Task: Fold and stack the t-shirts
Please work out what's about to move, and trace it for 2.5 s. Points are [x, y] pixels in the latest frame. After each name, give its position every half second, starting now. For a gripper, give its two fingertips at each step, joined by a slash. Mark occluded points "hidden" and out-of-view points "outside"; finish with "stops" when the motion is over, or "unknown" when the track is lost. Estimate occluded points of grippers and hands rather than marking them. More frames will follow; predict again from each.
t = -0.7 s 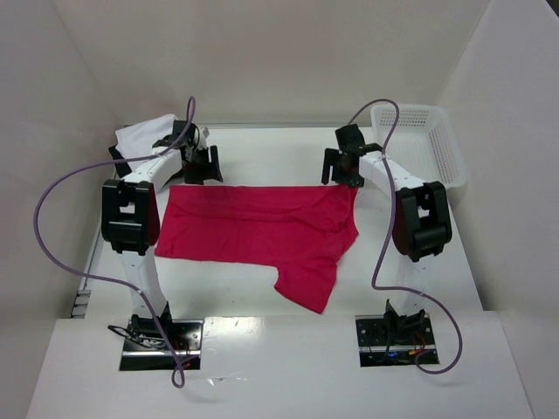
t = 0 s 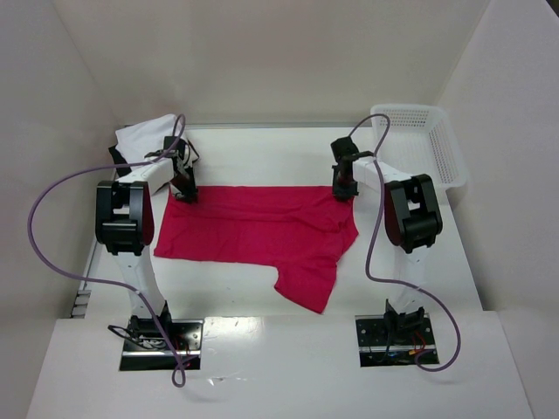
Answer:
red t-shirt: [266, 231] [269, 220] [278, 208] [284, 200] stops
robot's left gripper: [192, 202]/[195, 201] [198, 193]/[198, 193] [208, 179]/[211, 178] [195, 175]/[215, 171] [185, 217]/[206, 209] [178, 224]/[198, 212]
robot's right gripper: [340, 200]/[341, 200] [339, 185]/[339, 185] [349, 164]/[352, 164] [336, 159]/[360, 164] [339, 199]/[363, 209] [327, 236]/[352, 248]

